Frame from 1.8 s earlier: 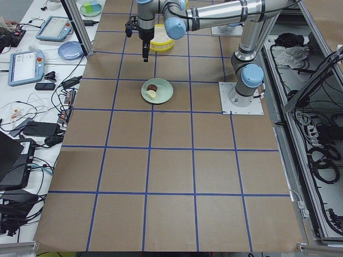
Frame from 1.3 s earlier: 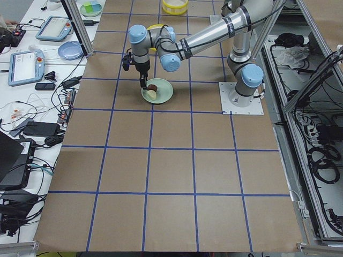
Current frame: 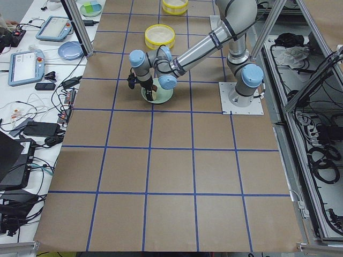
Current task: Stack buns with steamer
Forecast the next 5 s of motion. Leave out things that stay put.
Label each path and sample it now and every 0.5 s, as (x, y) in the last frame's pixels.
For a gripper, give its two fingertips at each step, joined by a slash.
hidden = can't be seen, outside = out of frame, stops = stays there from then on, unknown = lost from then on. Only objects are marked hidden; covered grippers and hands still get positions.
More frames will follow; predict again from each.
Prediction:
white bun: (152, 94) (152, 94) (152, 94) (150, 88) (147, 77) (145, 65) (149, 48) (155, 35) (157, 36) (158, 37) (160, 39)
left gripper: (150, 100)/(151, 93) (150, 99)/(151, 93) (150, 98)/(152, 93) (149, 91)/(150, 87) (147, 78)/(148, 74) (145, 65)/(145, 62) (149, 48)/(150, 45) (154, 34)/(156, 31) (154, 35)/(156, 32) (154, 36)/(156, 33) (152, 42)/(154, 39)

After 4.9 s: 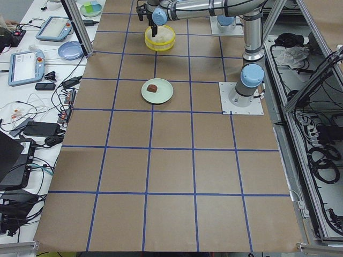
brown bun: (152, 88) (152, 88) (152, 88) (152, 88) (152, 88) (152, 88) (151, 87) (149, 82) (150, 67) (152, 56) (155, 49)
yellow steamer basket: hidden hidden (157, 19) (158, 23) (160, 27) stops
left gripper: (153, 37)/(155, 34) (149, 58)/(150, 54) (147, 75)/(147, 70) (148, 84)/(149, 78) (150, 91)/(151, 85) (150, 91)/(151, 85) (149, 90)/(149, 85) (147, 84)/(148, 80) (148, 68)/(149, 64) (150, 57)/(151, 54) (153, 49)/(154, 47)
right gripper: outside outside (154, 13)/(154, 11) (155, 17)/(155, 14) (156, 20)/(156, 18) (156, 20)/(156, 18) (156, 21)/(156, 19) (156, 21)/(156, 19) outside outside outside

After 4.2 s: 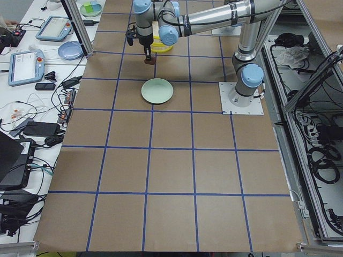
brown bun: (150, 61) (153, 54) (156, 47) (158, 41) (159, 37) (161, 32) (160, 30) stops
left gripper: (148, 62)/(149, 58) (151, 54)/(152, 51) (154, 47)/(155, 44) (157, 41)/(158, 38) (159, 36)/(161, 34) (162, 32)/(164, 29) (159, 33)/(161, 30) (154, 35)/(156, 32) (150, 39)/(152, 36) stops

